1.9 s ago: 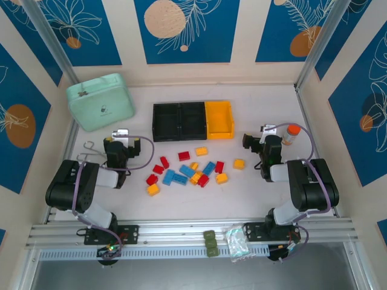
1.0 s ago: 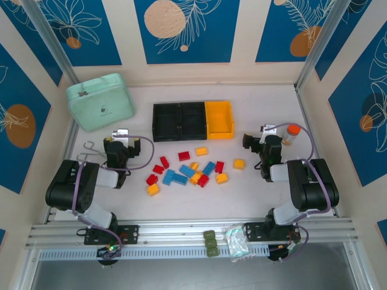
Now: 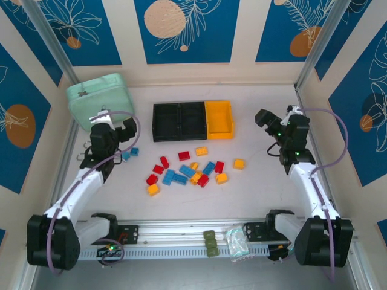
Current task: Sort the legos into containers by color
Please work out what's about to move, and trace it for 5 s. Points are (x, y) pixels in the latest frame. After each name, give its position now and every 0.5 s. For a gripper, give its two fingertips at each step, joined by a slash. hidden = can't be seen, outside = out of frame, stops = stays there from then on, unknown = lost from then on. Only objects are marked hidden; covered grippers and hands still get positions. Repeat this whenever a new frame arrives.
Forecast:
yellow lego brick: (239, 164) (239, 164) (239, 164) (233, 144) (221, 121) (219, 120) (219, 122) stops
robot's left gripper: (108, 126)/(128, 120) (147, 148)/(160, 145) (161, 171)/(173, 169) (164, 169)/(177, 167) (174, 156)/(187, 154) (171, 158)/(185, 156) (169, 159)/(183, 157) (163, 161)/(177, 159) (162, 173)/(176, 174) (171, 182)/(184, 185) (170, 183)/(183, 185)
robot's right gripper: (261, 113)/(277, 123) (238, 146)/(252, 152) (236, 163)/(244, 166) (231, 145)/(238, 146) (217, 118)/(224, 120) (217, 121)/(224, 122) (215, 120)/(226, 122) (216, 114)/(228, 116) (221, 152)/(234, 152) (216, 175)/(230, 173) (218, 179)/(225, 178)

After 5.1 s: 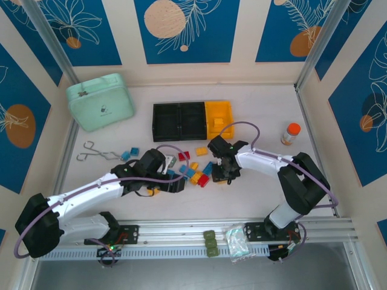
yellow lego brick: (222, 178) hidden (219, 121) (219, 124) (219, 127) (218, 129) stops
robot's left gripper: (170, 182)/(183, 185) (173, 173)/(186, 175) (175, 168)/(189, 169) (173, 170)/(187, 170) (172, 171)/(187, 172) (171, 170)/(186, 171) (153, 176)/(169, 175) (139, 178)/(157, 175) (144, 182)/(158, 178) (146, 179)/(154, 177) (152, 162)/(161, 161)
robot's right gripper: (219, 179)/(225, 178) (218, 145)/(225, 145) (215, 121)/(222, 122) (216, 126)/(223, 126) (215, 128)/(225, 129) (215, 125)/(225, 126) (215, 132)/(226, 133) (218, 159)/(230, 160) stops

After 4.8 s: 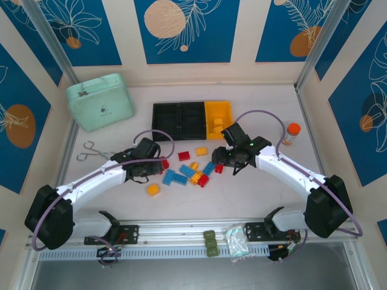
red lego brick: hidden hidden (189, 132) (193, 128) (193, 127) (196, 129) stops
long blue lego brick: (209, 169) (209, 169) (209, 169) (209, 169) (209, 169) (209, 169) (209, 169) (209, 169) (208, 168) (208, 168) (202, 158)
robot's left gripper: (148, 168)/(157, 166) (164, 150)/(172, 149) (186, 128)/(194, 128) (191, 124)/(198, 124) (188, 123)/(197, 124) (187, 122)/(198, 123) (182, 126)/(194, 127) (161, 159)/(173, 160) (154, 171)/(167, 170) stops
robot's right gripper: (217, 160)/(228, 161) (216, 159)/(228, 160) (217, 160)/(228, 162) (217, 160)/(228, 161) (218, 159)/(229, 161) (218, 159)/(229, 161) (218, 160)/(229, 162) (209, 170)/(220, 173) (205, 165)/(216, 170) (206, 165)/(211, 167) (205, 159)/(210, 160)

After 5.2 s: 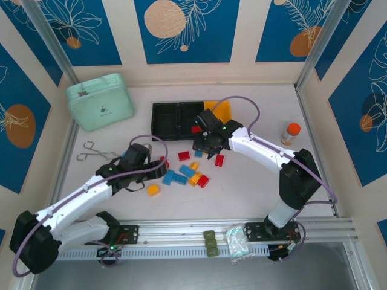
long blue lego brick: (199, 150) (175, 129) (164, 122) (165, 123) (167, 126) stops
red lego brick: (220, 160) (220, 160) (220, 160) (220, 160) (220, 160) (220, 160) (219, 160) (216, 155) (213, 150) (202, 131) (189, 122)
robot's left gripper: (151, 170)/(163, 168) (141, 170)/(152, 166) (138, 177)/(149, 172) (139, 179)/(150, 173) (139, 179)/(150, 174) (149, 177)/(160, 173) (167, 176)/(178, 175) (167, 175)/(178, 174) (168, 175)/(179, 174) (165, 174)/(177, 172) (161, 175)/(173, 173)
robot's right gripper: (198, 147)/(203, 148) (174, 126)/(178, 126) (162, 119)/(167, 119) (162, 120)/(170, 120) (163, 117)/(172, 118) (191, 128)/(203, 129) (214, 150)/(226, 152) (216, 157)/(223, 158) (216, 153)/(220, 154) (201, 127)/(206, 127) (188, 118)/(192, 118)

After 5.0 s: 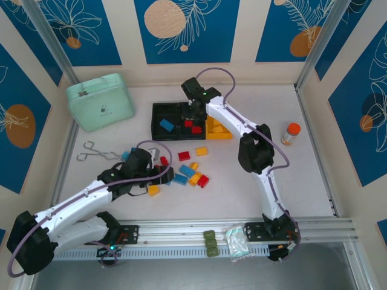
yellow lego brick: (201, 151) (201, 151) (201, 151) (201, 151) (201, 151) (201, 151) hidden hidden hidden hidden (213, 113)
robot's left gripper: (161, 175)/(173, 173) (160, 176)/(172, 175) (160, 177)/(172, 175) (160, 177)/(172, 175) (163, 176)/(175, 175) (163, 178)/(174, 176) (163, 179)/(174, 177) (167, 176)/(178, 174) (176, 172)/(187, 171) (174, 175)/(185, 174) (173, 177)/(185, 175)
robot's right gripper: (188, 118)/(192, 118) (187, 124)/(193, 124) (186, 123)/(195, 124) (192, 125)/(202, 125) (199, 144)/(213, 143) (196, 152)/(211, 150) (200, 152)/(208, 150) (208, 135)/(217, 135) (215, 114)/(224, 115) (213, 111)/(221, 112) (212, 112)/(223, 114)

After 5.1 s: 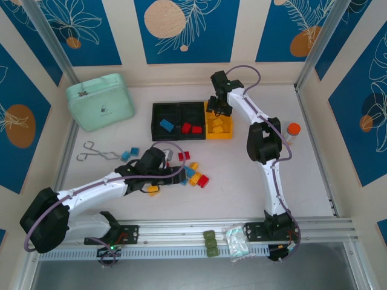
robot's left gripper: (173, 177)/(185, 175) (169, 176)/(180, 174) (156, 180)/(169, 177) (144, 188)/(157, 184) (144, 191)/(159, 186) (148, 188)/(155, 185) (154, 176)/(162, 174) (185, 146)/(193, 146) (209, 124)/(217, 125) (211, 122)/(219, 123) (208, 120)/(220, 123)
robot's right gripper: (212, 112)/(223, 114) (212, 113)/(223, 115) (212, 119)/(224, 121) (201, 148)/(213, 148) (195, 174)/(206, 173) (194, 175)/(205, 174) (197, 170)/(208, 170) (226, 168)/(237, 172) (233, 173)/(244, 178) stops

